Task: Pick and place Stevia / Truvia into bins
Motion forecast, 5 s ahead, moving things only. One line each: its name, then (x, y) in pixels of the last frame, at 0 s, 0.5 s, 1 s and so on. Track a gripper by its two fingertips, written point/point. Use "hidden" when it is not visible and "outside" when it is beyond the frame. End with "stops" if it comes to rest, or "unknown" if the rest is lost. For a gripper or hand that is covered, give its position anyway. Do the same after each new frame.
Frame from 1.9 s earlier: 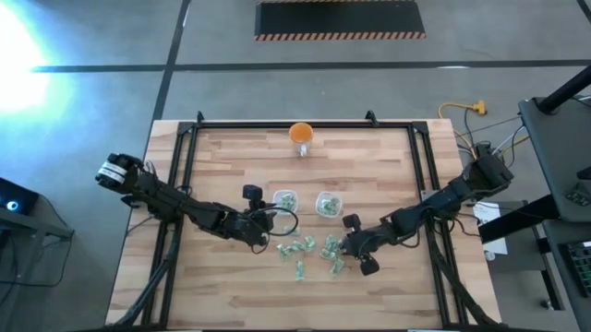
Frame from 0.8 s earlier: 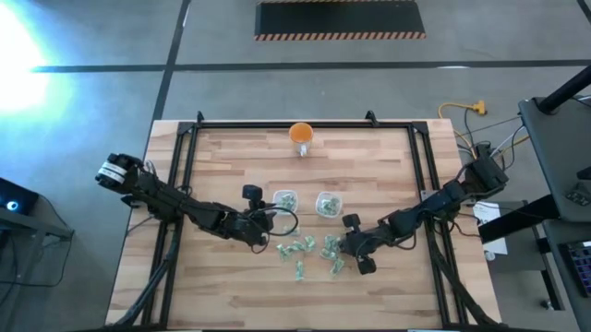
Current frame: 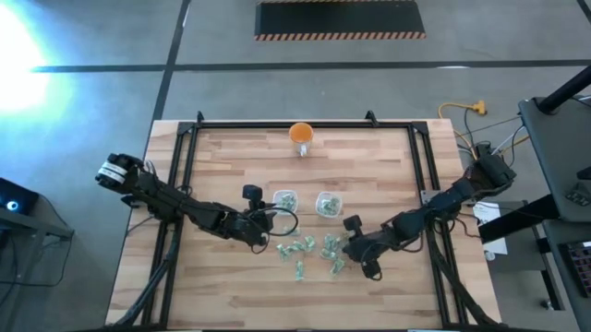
green sweetener packet: (344, 248) (340, 235) (330, 207) stops
green sweetener packet: (284, 252) (284, 252) (284, 252) (284, 252) (284, 252) (284, 252) (284, 252) (284, 252) (284, 252) (283, 251) (277, 241)
robot's left gripper: (275, 204)/(276, 211) (275, 204)/(276, 211) (275, 204)/(276, 211) (275, 204)/(276, 211) (275, 204)/(276, 211) (278, 224)/(277, 231) (279, 243)/(277, 249) (281, 244)/(279, 251) (282, 244)/(280, 250) (280, 246)/(280, 246) (268, 239)/(268, 239)
robot's right gripper: (343, 251)/(343, 251) (340, 241)/(340, 241) (329, 203)/(329, 203) (327, 203)/(327, 203) (328, 205)/(328, 200) (331, 211)/(330, 206) (337, 222)/(336, 218) stops

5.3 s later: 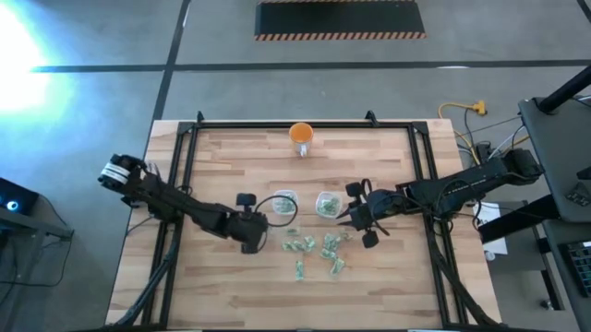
green sweetener packet: (270, 230) (270, 211) (281, 203) stops
robot's left gripper: (264, 222)/(264, 222) (265, 204)/(265, 204) (278, 197)/(278, 197) (278, 197)/(278, 197) (280, 194)/(280, 198) (278, 199)/(278, 204) stops
robot's right gripper: (338, 223)/(337, 219) (338, 223)/(337, 220) (338, 223)/(337, 219) (338, 223)/(337, 220) (339, 223)/(338, 220) (349, 236)/(348, 233) (352, 238)/(351, 232) (350, 240)/(349, 231) (344, 241)/(343, 232) (345, 237)/(344, 232) (344, 234)/(343, 232)

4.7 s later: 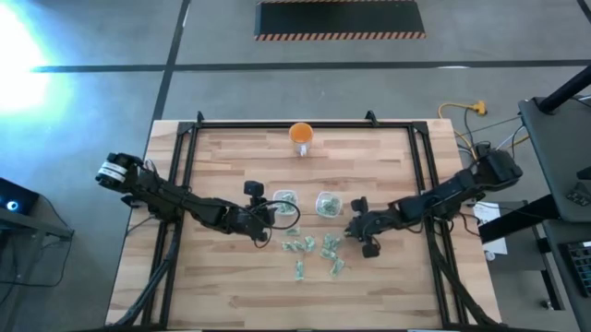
green sweetener packet: (347, 233) (340, 223) (334, 213) (327, 203) stops
robot's left gripper: (276, 202)/(276, 206) (276, 201)/(276, 206) (276, 201)/(276, 206) (276, 201)/(276, 206) (276, 202)/(276, 206) (279, 223)/(279, 228) (287, 233)/(286, 238) (293, 231)/(293, 236) (293, 227)/(293, 232) (291, 225)/(291, 230) (290, 230)/(289, 234)
robot's right gripper: (345, 235)/(345, 233) (340, 228)/(340, 226) (328, 201)/(328, 200) (327, 202)/(327, 201) (329, 205)/(329, 198) (337, 213)/(336, 206) (347, 218)/(346, 212) stops

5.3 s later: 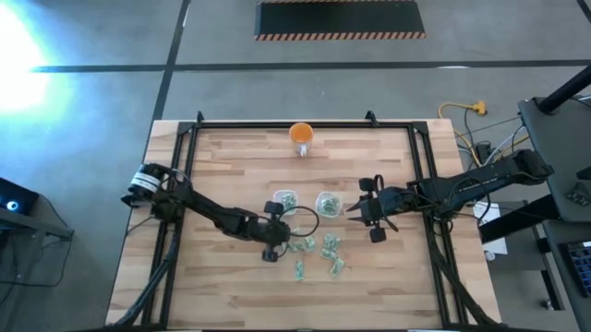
green sweetener packet: (292, 231) (288, 229) (285, 210) (284, 200) stops
robot's left gripper: (289, 233)/(289, 233) (286, 229)/(286, 229) (281, 205)/(281, 205) (280, 194)/(280, 194) (282, 195)/(282, 196) (281, 194)/(282, 198) (286, 231)/(286, 236) (291, 242)/(290, 247) stops
robot's right gripper: (348, 218)/(347, 212) (348, 218)/(347, 212) (348, 218)/(347, 212) (347, 218)/(346, 212) (347, 218)/(346, 212) (347, 218)/(346, 212) (347, 218)/(346, 212) (348, 218)/(347, 213) (350, 243)/(347, 238) (345, 272)/(342, 267) (344, 275)/(340, 270)

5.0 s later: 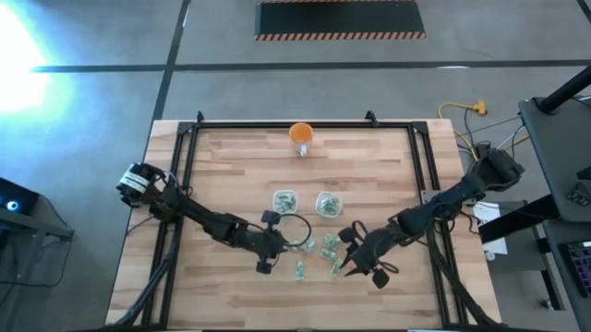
green sweetener packet: (290, 247) (290, 247) (290, 247) (290, 247) (288, 245) (283, 228) (283, 205) (286, 200) stops
robot's left gripper: (289, 244)/(288, 249) (288, 242)/(287, 249) (288, 238)/(287, 250) (290, 241)/(289, 249) (288, 243)/(288, 243) (283, 224)/(283, 224) (282, 197)/(282, 197) (285, 194)/(285, 196) (285, 195)/(286, 201) (287, 198)/(287, 205) (284, 212)/(284, 220)

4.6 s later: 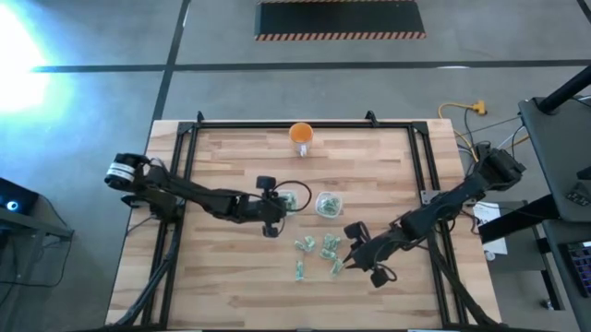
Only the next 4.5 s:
green sweetener packet: (337, 267) (337, 267) (337, 268) (336, 269) (336, 268) (336, 268) (335, 268) (332, 240) (327, 206) (329, 204)
robot's left gripper: (287, 199)/(287, 206) (282, 214)/(282, 222) stops
robot's right gripper: (346, 267)/(344, 263) (338, 272)/(337, 269) (334, 275)/(332, 272) (335, 277)/(331, 269) (335, 275)/(330, 266) (334, 273)/(331, 267) (332, 270)/(332, 270) (329, 246)/(329, 246) (322, 207)/(322, 207) (326, 205)/(326, 205)

